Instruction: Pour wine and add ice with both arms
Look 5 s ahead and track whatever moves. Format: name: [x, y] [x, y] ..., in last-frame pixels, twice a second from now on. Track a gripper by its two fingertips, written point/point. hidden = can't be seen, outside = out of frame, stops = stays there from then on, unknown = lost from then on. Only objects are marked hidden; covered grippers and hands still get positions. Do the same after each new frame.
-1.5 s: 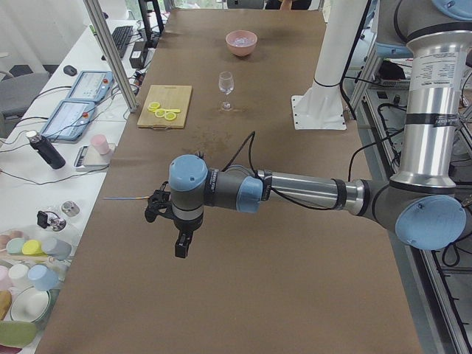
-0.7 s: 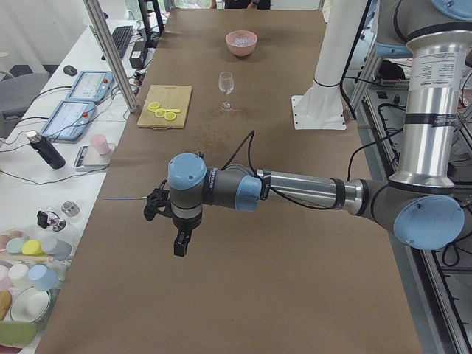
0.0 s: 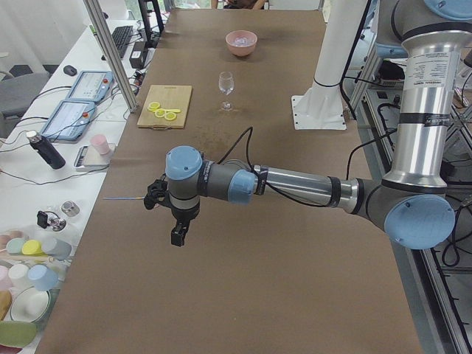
robot's left gripper: [181, 243]/[192, 219] [181, 231]/[191, 208] [193, 180]/[196, 159] [214, 148]/[212, 130] [226, 141]/[221, 125] [230, 146]/[225, 132] [227, 158]/[220, 143] [223, 163]/[217, 148] [220, 163]/[214, 149] [217, 166]/[212, 152] [211, 169]/[205, 156]

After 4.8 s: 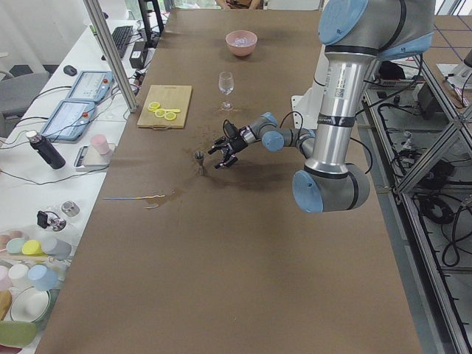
steel jigger: [200, 163] [200, 163] [200, 163] [200, 163] [199, 159] [199, 149] [199, 122] [205, 102] [215, 88] [226, 74] [230, 72]
robot's left gripper: [215, 167]/[209, 154] [207, 173]/[201, 160] [203, 175]/[199, 161] [200, 173]/[196, 162] [197, 172]/[194, 163] [193, 157]/[192, 153] [192, 132]/[191, 129] [200, 104]/[200, 101] [211, 86]/[212, 83] [221, 81]/[222, 78] [229, 74]/[231, 72]

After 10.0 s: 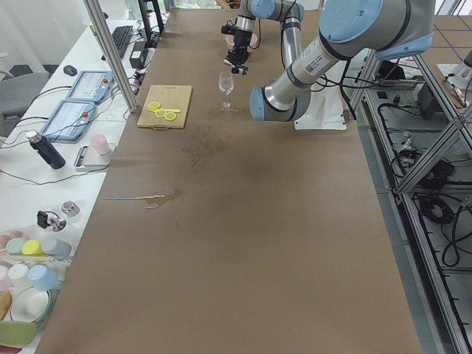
steel jigger: [235, 66] [231, 71] [227, 75] [222, 79] [216, 92] [215, 106] [215, 121] [215, 134] [215, 143] [215, 151] [215, 154]
robot's left gripper: [234, 75]/[236, 74] [231, 74]/[234, 73] [231, 81]/[233, 79] [221, 88]/[222, 85] [211, 98]/[210, 95] [212, 118]/[210, 115] [212, 129]/[211, 126] [210, 143]/[208, 140] [209, 155]/[207, 152] [208, 158]/[207, 155] [209, 160]/[207, 157]
robot's right gripper: [232, 8]/[231, 4] [232, 8]/[231, 3] [229, 7]/[228, 2] [228, 6]/[227, 1] [227, 6]/[226, 2] [228, 7]/[225, 2] [229, 13]/[226, 8] [230, 18]/[227, 13] stops

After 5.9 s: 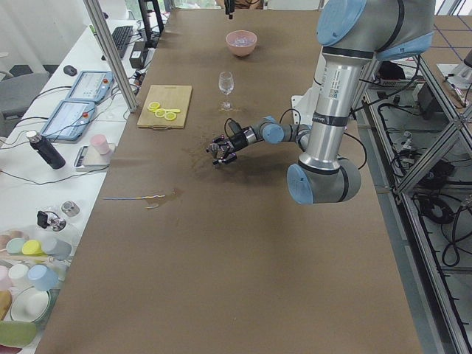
robot's left gripper: [212, 163]/[206, 152] [216, 161]/[209, 147] [228, 152]/[222, 138] [232, 134]/[229, 122] [217, 126]/[216, 114] [193, 127]/[195, 115] [175, 130]/[177, 115] [174, 134]/[175, 119] [176, 139]/[177, 124] stops
robot's right gripper: [230, 20]/[227, 15] [230, 20]/[227, 15] [231, 20]/[227, 15] [230, 20]/[227, 15] [230, 24]/[226, 19] [235, 34]/[230, 27] [241, 40]/[234, 33] [243, 41]/[237, 34] [245, 42]/[238, 35] [244, 43]/[239, 37] [243, 43]/[240, 40]

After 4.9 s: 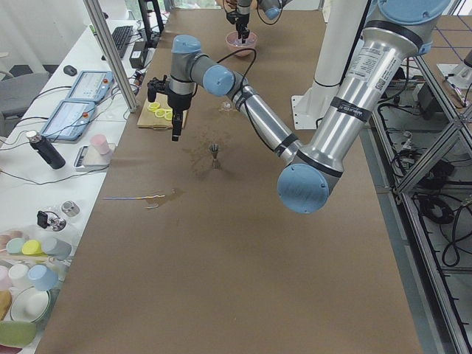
clear ice cube: [242, 42] [242, 42] [237, 39] [232, 36] [226, 33] [227, 46] [229, 62] [227, 66] [226, 69] [226, 73] [226, 86]
robot's left gripper: [175, 141]/[176, 126] [175, 141]/[176, 126] [173, 141]/[174, 126] [162, 150]/[168, 134] [154, 174]/[166, 158] [162, 190]/[174, 171] [166, 197]/[179, 178] [166, 200]/[179, 181] stops
robot's right gripper: [243, 43]/[240, 39] [243, 43]/[240, 40] [241, 41]/[239, 39] [233, 32]/[232, 30] [225, 32]/[224, 31] [227, 48]/[226, 47] [228, 64]/[228, 62] [226, 70]/[226, 68] [226, 70]/[226, 69] [225, 70]/[225, 68] [224, 67]/[224, 63]

